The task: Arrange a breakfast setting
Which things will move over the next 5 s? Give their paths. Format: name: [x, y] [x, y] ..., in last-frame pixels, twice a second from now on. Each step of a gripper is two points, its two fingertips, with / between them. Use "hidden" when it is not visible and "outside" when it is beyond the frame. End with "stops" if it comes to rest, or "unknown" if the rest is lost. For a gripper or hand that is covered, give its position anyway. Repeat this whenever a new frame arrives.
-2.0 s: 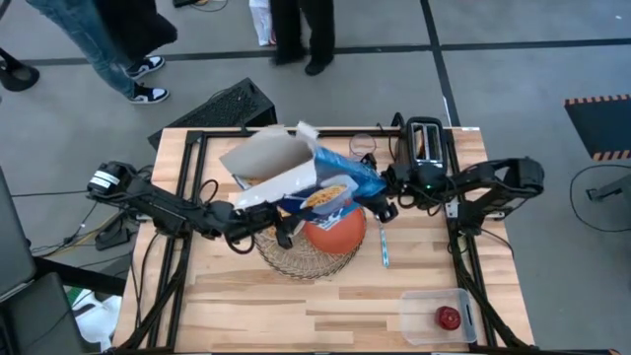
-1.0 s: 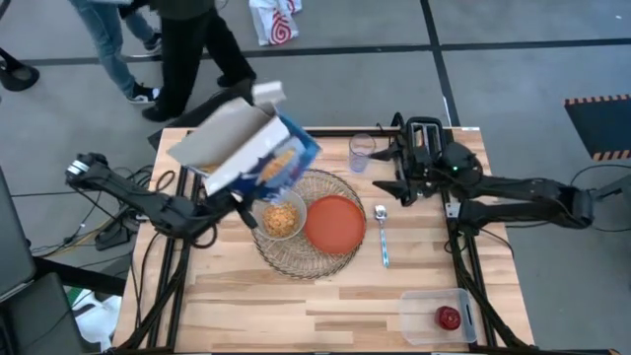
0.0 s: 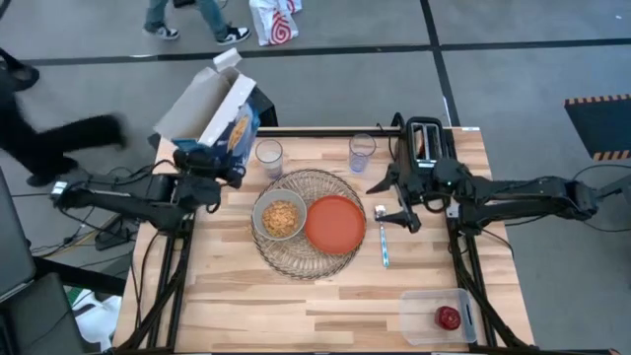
blue cereal box: [211, 125] [208, 132] [206, 136] [208, 138] [206, 140] [207, 141] stops
robot's left gripper: [217, 144]/[230, 149] [211, 159]/[223, 162] [209, 166]/[222, 169] [211, 171]/[232, 176] [210, 183]/[230, 190] [210, 197]/[229, 205] [226, 216]/[239, 229] [265, 215]/[269, 237] [298, 212]/[300, 238] [300, 220]/[299, 245] [299, 220]/[299, 245]
robot's right gripper: [375, 217]/[366, 192] [376, 226]/[366, 199] [378, 229]/[366, 203] [374, 229]/[363, 202] [368, 230]/[357, 204] [367, 230]/[357, 204] [367, 231]/[357, 206] [368, 193]/[371, 169] [402, 138]/[418, 127] [413, 139]/[428, 133] [410, 140]/[424, 135]

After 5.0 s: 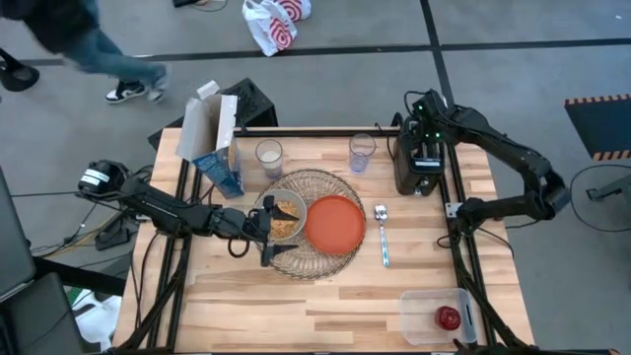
bagel half: hidden hidden hidden hidden [418, 142] [417, 133] [398, 140] [369, 169] [350, 198] [342, 212] [336, 219]
robot's right gripper: [410, 140]/[424, 135] [414, 137]/[429, 132] [413, 138]/[422, 134] [415, 136]/[419, 135] [416, 132]/[419, 131] [422, 121]/[425, 119] [405, 127]/[408, 126] [373, 159]/[374, 157] [353, 192]/[354, 190] [344, 207]/[345, 205] [335, 215]/[335, 213]

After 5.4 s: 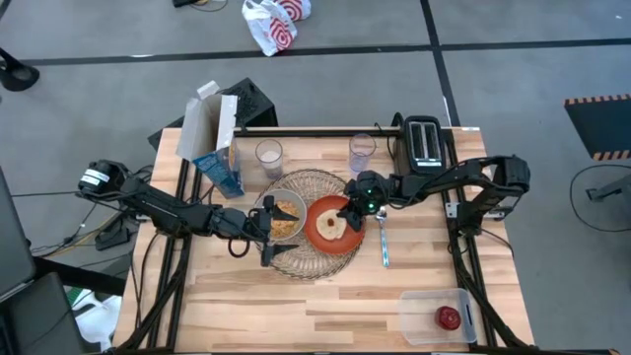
robot's left gripper: [299, 220]/[299, 245] [299, 220]/[299, 245] [299, 222]/[299, 246] [301, 222]/[300, 246] [300, 230]/[299, 254] [314, 248]/[312, 273] [331, 266]/[326, 292] stops
robot's right gripper: [335, 215]/[336, 213] [337, 216]/[340, 206] [351, 228]/[351, 217] [350, 238]/[349, 226] [358, 265]/[354, 252] [397, 294]/[398, 280] [428, 313]/[435, 303] [437, 322]/[451, 306] [443, 329]/[457, 311] stops

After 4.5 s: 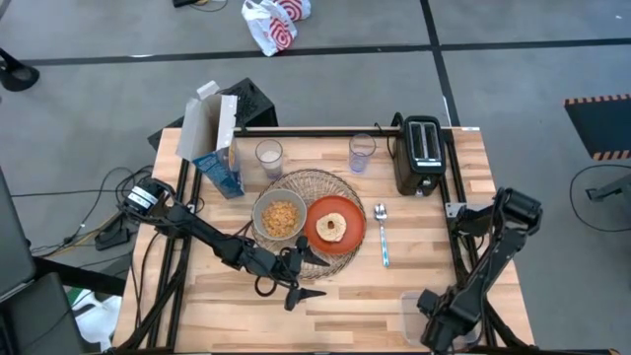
red apple: hidden hidden [429, 309] hidden [340, 193] [325, 190] [319, 193] [317, 190] [316, 190] stops
robot's left gripper: [329, 266]/[326, 293] [329, 266]/[326, 293] [329, 268]/[325, 294] [313, 265]/[308, 292] [284, 248]/[280, 274] stops
robot's right gripper: [446, 334]/[458, 315] [444, 332]/[454, 313] [411, 299]/[417, 279] [367, 232]/[371, 213] [340, 190]/[345, 171] [326, 188]/[329, 172] [327, 199]/[330, 184] [323, 197]/[326, 181] [317, 198]/[320, 181] stops

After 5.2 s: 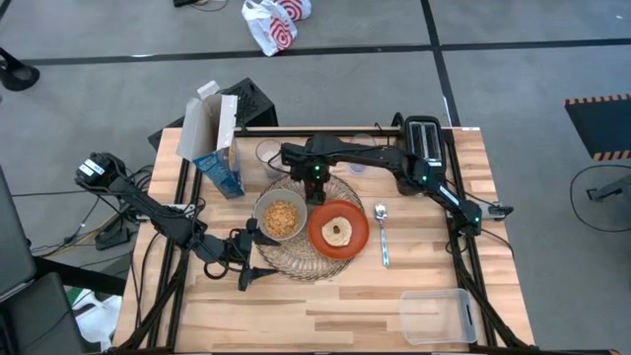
robot's left gripper: [280, 246]/[279, 271] [280, 243]/[279, 267] [280, 242]/[280, 266] [285, 224]/[287, 247] [281, 207]/[283, 222] [264, 204]/[264, 205] [250, 204]/[250, 204] stops
robot's right gripper: [316, 198]/[320, 177] [320, 188]/[324, 166] [329, 193]/[332, 169] [351, 200]/[356, 177] [370, 202]/[372, 187] [392, 191]/[392, 191] [404, 193]/[404, 192] [395, 195]/[395, 194] stops

